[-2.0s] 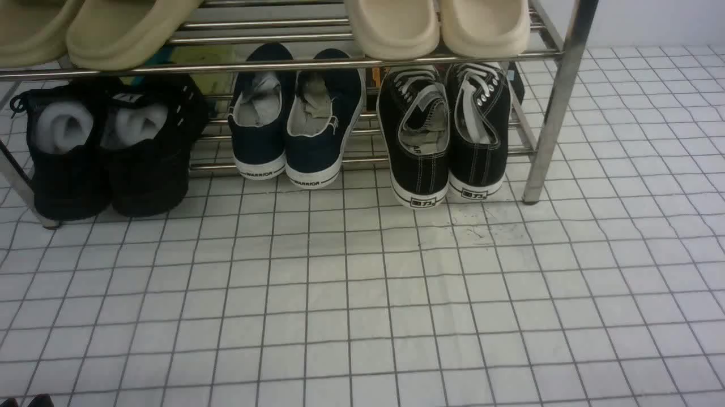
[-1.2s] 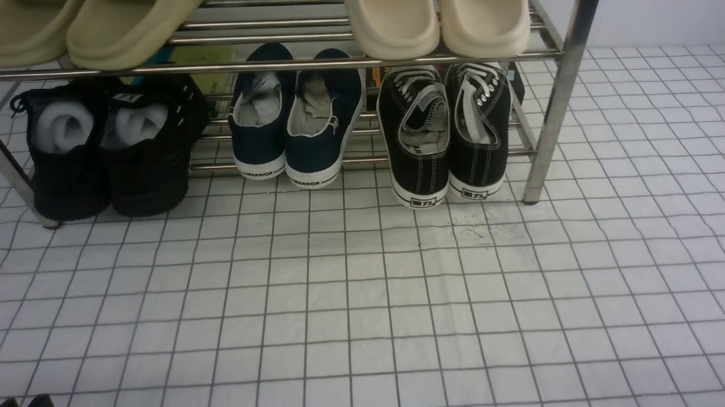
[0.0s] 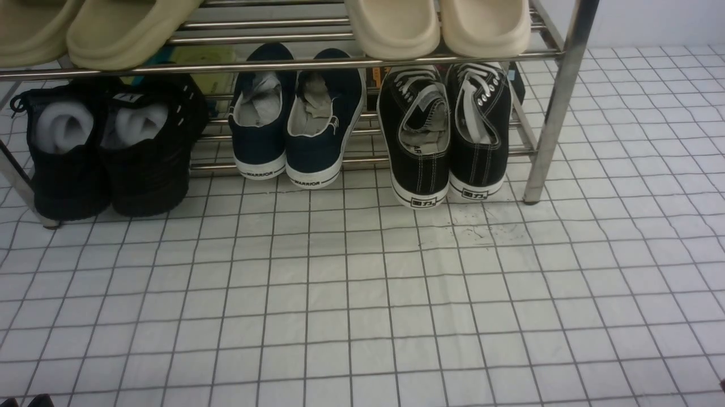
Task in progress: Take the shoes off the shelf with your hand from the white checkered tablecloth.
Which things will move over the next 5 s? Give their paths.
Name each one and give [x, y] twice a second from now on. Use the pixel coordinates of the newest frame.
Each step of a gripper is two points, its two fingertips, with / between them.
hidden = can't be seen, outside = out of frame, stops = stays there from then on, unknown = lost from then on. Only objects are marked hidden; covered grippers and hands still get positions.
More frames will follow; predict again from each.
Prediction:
black canvas sneaker with white laces: [415, 129] [415, 129] [415, 129] [415, 129] [415, 129] [413, 131] [411, 141] [436, 184] [455, 292] [418, 283] [412, 279]
robot's right gripper: outside outside [503, 237]/[504, 237] [374, 155]/[378, 153] [388, 154]/[413, 142] [400, 180]/[421, 167] [378, 158]/[380, 157] [427, 227]/[429, 225] [442, 345]/[444, 343] [405, 339]/[408, 337] [387, 323]/[395, 318]

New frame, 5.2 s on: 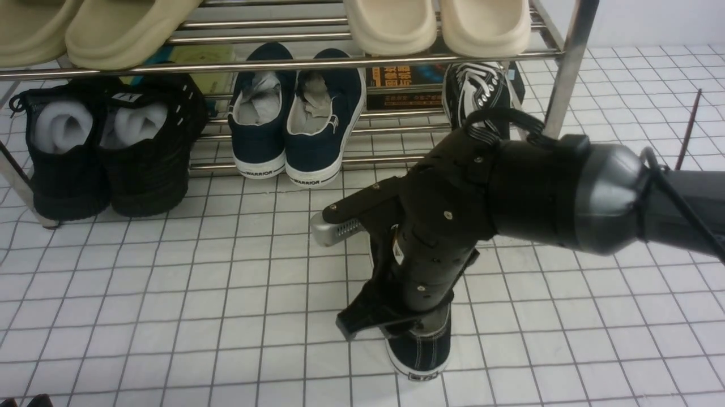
black canvas sneaker with white laces: [477, 124] [477, 124] [477, 125] [478, 126] [485, 152] [497, 195] [509, 238] [504, 249] [488, 237] [480, 244] [480, 246]
robot's right gripper: [381, 329]/[402, 317] [421, 216]/[421, 216] [473, 153]/[485, 148] [439, 159]/[469, 145] [483, 173]/[485, 172] [551, 263]/[553, 262] [510, 282]/[513, 282] [489, 291]/[492, 290] [465, 257]/[469, 256] [455, 269]/[482, 259] [553, 193]/[555, 192]

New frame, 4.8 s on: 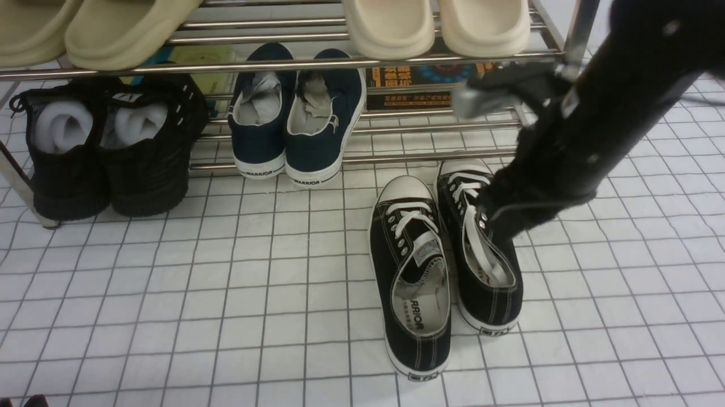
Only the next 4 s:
robot's right gripper: [496, 234]/[519, 224] [688, 161]/[688, 161] outside outside outside outside outside outside outside

